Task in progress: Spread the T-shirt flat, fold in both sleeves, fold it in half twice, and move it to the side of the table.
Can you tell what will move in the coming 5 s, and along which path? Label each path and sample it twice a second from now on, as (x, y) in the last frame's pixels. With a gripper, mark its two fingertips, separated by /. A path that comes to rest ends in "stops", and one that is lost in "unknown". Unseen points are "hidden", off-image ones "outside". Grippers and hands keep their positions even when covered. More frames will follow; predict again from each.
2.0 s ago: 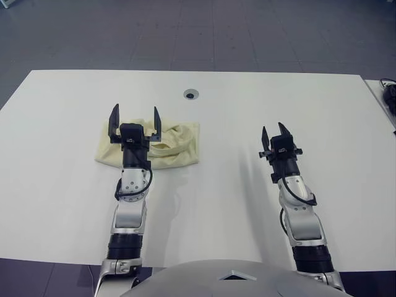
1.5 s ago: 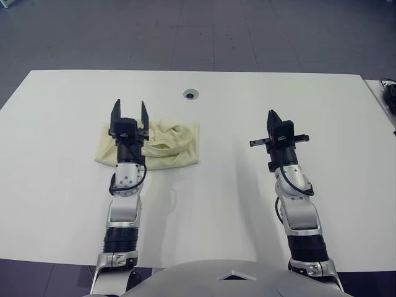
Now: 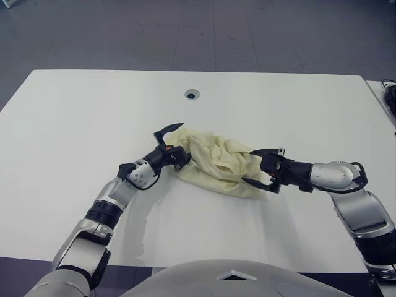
pale yellow T-shirt: (217, 163) (217, 163) (216, 174) (216, 182) (215, 181) (215, 179) (214, 153) (213, 93) (218, 79) (225, 132) (230, 166)
left gripper: (184, 123)/(192, 155) (186, 123)/(192, 155) (185, 140)/(193, 172) (191, 152)/(197, 181) (193, 151)/(197, 171) (191, 149)/(192, 157) (186, 114)/(186, 116) (182, 42)/(183, 44) (187, 53)/(187, 56) (197, 153)/(196, 158) (187, 181)/(189, 195)
right gripper: (249, 153)/(242, 178) (249, 173)/(246, 185) (250, 149)/(248, 154) (249, 136)/(248, 141) (249, 136)/(248, 141) (251, 133)/(250, 138) (254, 105)/(252, 109) (262, 44)/(260, 48) (270, 55)/(269, 59) (270, 160)/(270, 165) (271, 208)/(272, 219)

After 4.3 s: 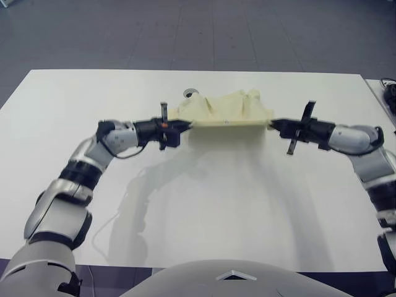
pale yellow T-shirt: (222, 111) (230, 163) (230, 171) (230, 171) (230, 171) (230, 169) (214, 190) (210, 194) (212, 183) (217, 159) (217, 159)
left gripper: (192, 123)/(192, 126) (204, 199)/(202, 207) (163, 155)/(169, 178) (165, 155)/(171, 188) (168, 152)/(173, 186) (158, 153)/(164, 187) (133, 177)/(134, 213) (139, 151)/(145, 185) (169, 108)/(179, 138) (176, 93)/(184, 123) (159, 96)/(173, 123)
right gripper: (270, 121)/(270, 126) (269, 218)/(270, 223) (273, 192)/(275, 212) (273, 164)/(270, 195) (282, 159)/(275, 192) (295, 150)/(282, 181) (278, 170)/(269, 203) (277, 155)/(265, 187) (283, 142)/(267, 167) (288, 128)/(269, 144) (297, 134)/(273, 146)

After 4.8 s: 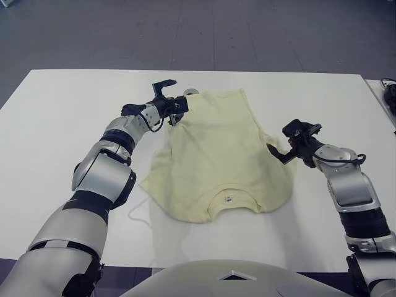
pale yellow T-shirt: (217, 159) (217, 159) (217, 159) (217, 159) (218, 159) (209, 158) stops
left gripper: (177, 82)/(183, 115) (133, 117)/(158, 136) (119, 171)/(149, 172) (131, 185)/(147, 186) (147, 184)/(149, 186) (127, 167)/(129, 169) (155, 159)/(157, 161) (152, 163)/(162, 175) (149, 167)/(166, 189) (147, 166)/(168, 191) (146, 162)/(168, 185)
right gripper: (287, 127)/(266, 144) (311, 144)/(284, 150) (316, 160)/(294, 159) (304, 160)/(294, 160) (293, 158)/(291, 166) (290, 166)/(290, 174) (281, 165)/(282, 172) (278, 165)/(278, 173) (274, 165)/(275, 175) (271, 159)/(267, 170) (268, 149)/(256, 161)

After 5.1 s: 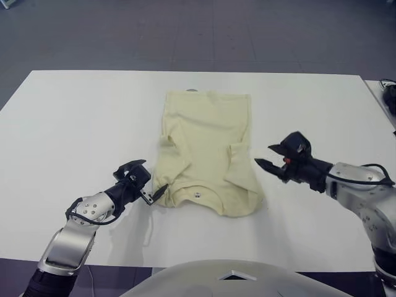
pale yellow T-shirt: (209, 155) (208, 156) (208, 156) (208, 157) (208, 158) (208, 159) (210, 172) (213, 189) (218, 206) (222, 207) (223, 196)
left gripper: (146, 161)/(168, 184) (138, 146)/(161, 172) (142, 159)/(156, 191) (150, 177)/(155, 205) (155, 186)/(158, 202) (160, 194)/(160, 200) (154, 207)/(154, 211) (145, 220)/(145, 226) (136, 240)/(137, 249) (149, 223)/(151, 232) (171, 172)/(174, 179)
right gripper: (268, 147)/(254, 159) (265, 157)/(247, 181) (274, 170)/(260, 202) (275, 180)/(268, 209) (264, 189)/(263, 207) (254, 197)/(258, 205) (270, 208)/(273, 218) (293, 219)/(293, 235) (314, 234)/(309, 253) (307, 220)/(298, 234) (290, 184)/(282, 193)

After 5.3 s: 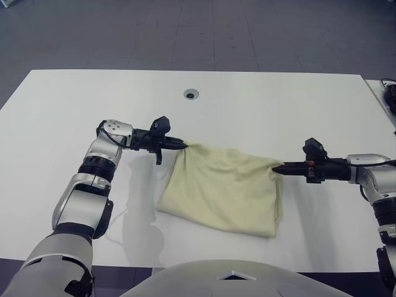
pale yellow T-shirt: (224, 189) (227, 176) (228, 174) (217, 169) (199, 163) (201, 163) (204, 170) (205, 175) (209, 171) (215, 165) (214, 165)
left gripper: (185, 142)/(188, 147) (178, 108)/(184, 116) (183, 122)/(188, 139) (189, 125)/(188, 149) (188, 108)/(185, 136) (168, 112)/(175, 143) (159, 108)/(167, 136) (181, 98)/(189, 130) (190, 118)/(197, 152) (187, 160)/(190, 194) (177, 165)/(179, 200)
right gripper: (280, 163)/(272, 169) (297, 126)/(288, 132) (284, 133)/(277, 147) (260, 153)/(255, 179) (247, 153)/(239, 186) (251, 139)/(243, 170) (244, 159)/(241, 193) (244, 123)/(234, 156) (248, 91)/(233, 121) (252, 91)/(239, 120) (255, 128)/(246, 158)

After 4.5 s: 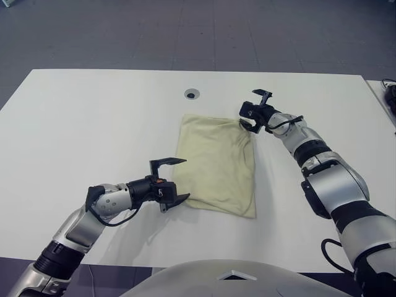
pale yellow T-shirt: (215, 165) (214, 165) (214, 165) (214, 165) (214, 166) (214, 171) (215, 183) (215, 201) (215, 207) (211, 194) (205, 186)
left gripper: (187, 160)/(190, 194) (177, 165)/(179, 200) (167, 170)/(168, 206) (160, 176)/(161, 209) (171, 185)/(169, 202) (176, 198)/(174, 205) (174, 217)/(173, 224) (170, 243)/(169, 249) (169, 218)/(170, 225) (169, 178)/(171, 185) (164, 166)/(167, 172)
right gripper: (252, 91)/(239, 120) (255, 128)/(246, 158) (259, 164)/(253, 197) (259, 193)/(257, 226) (246, 190)/(250, 215) (243, 192)/(249, 212) (258, 204)/(255, 218) (272, 223)/(263, 234) (262, 202)/(253, 211) (246, 165)/(237, 172) (237, 157)/(230, 163)

